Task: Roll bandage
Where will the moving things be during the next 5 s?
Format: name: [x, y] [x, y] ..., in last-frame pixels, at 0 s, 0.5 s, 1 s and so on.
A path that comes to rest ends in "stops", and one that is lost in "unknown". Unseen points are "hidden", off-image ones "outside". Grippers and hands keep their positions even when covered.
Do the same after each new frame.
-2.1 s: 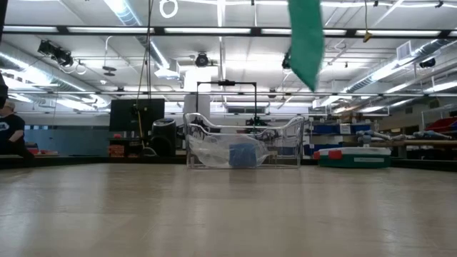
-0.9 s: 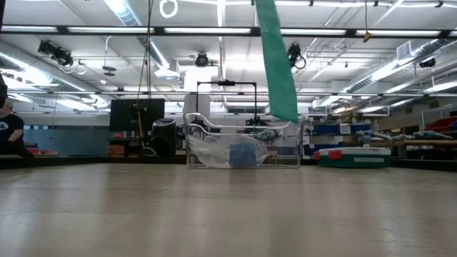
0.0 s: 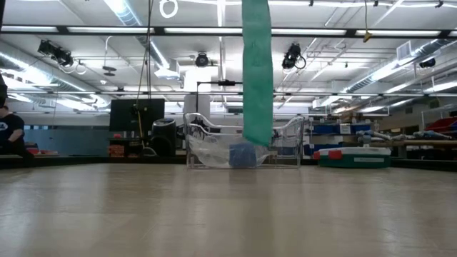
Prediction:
green bandage: [257, 71] [258, 75] [254, 75] [253, 74] [253, 71] [254, 65] [263, 53] [268, 49] [272, 46] [256, 44] [297, 47]

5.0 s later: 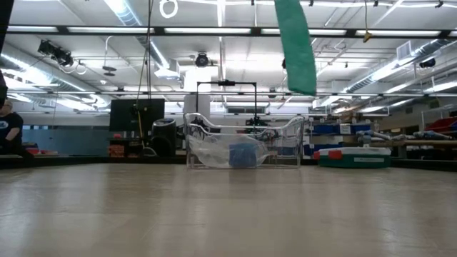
green bandage: [297, 47] [286, 46] [275, 44] [264, 43] [259, 42] [303, 42] [346, 50] [268, 69] [280, 69] [270, 68] [264, 66]

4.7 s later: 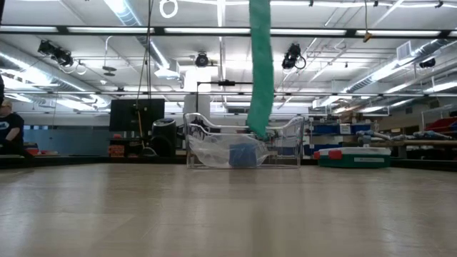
green bandage: [261, 68] [266, 65] [262, 59] [258, 53] [255, 49] [280, 53] [306, 58] [280, 66] [270, 68] [285, 68] [276, 58]

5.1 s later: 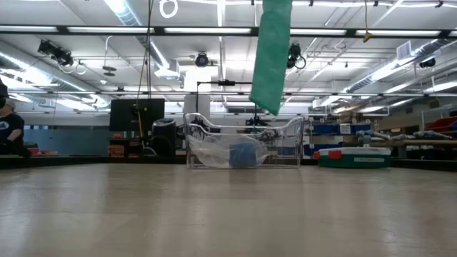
green bandage: [271, 56] [301, 41] [259, 38] [256, 39] [254, 34] [245, 38] [239, 34] [267, 37] [255, 33] [257, 30] [274, 31]

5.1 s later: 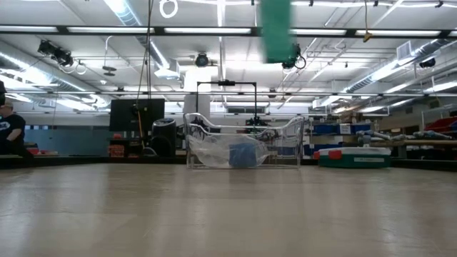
green bandage: [276, 31] [225, 37] [235, 53] [221, 55] [216, 52] [224, 49] [235, 44] [240, 37] [238, 9] hidden [241, 38]

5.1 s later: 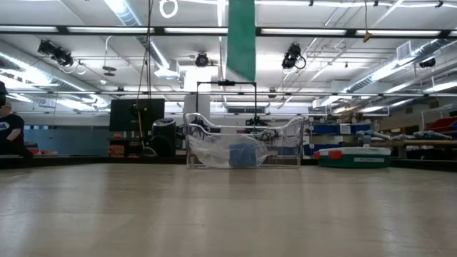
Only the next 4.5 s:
green bandage: [241, 38] [272, 38] [221, 43] [239, 41] [244, 19] [266, 9] [262, 29] [256, 44] [241, 49] [229, 53]

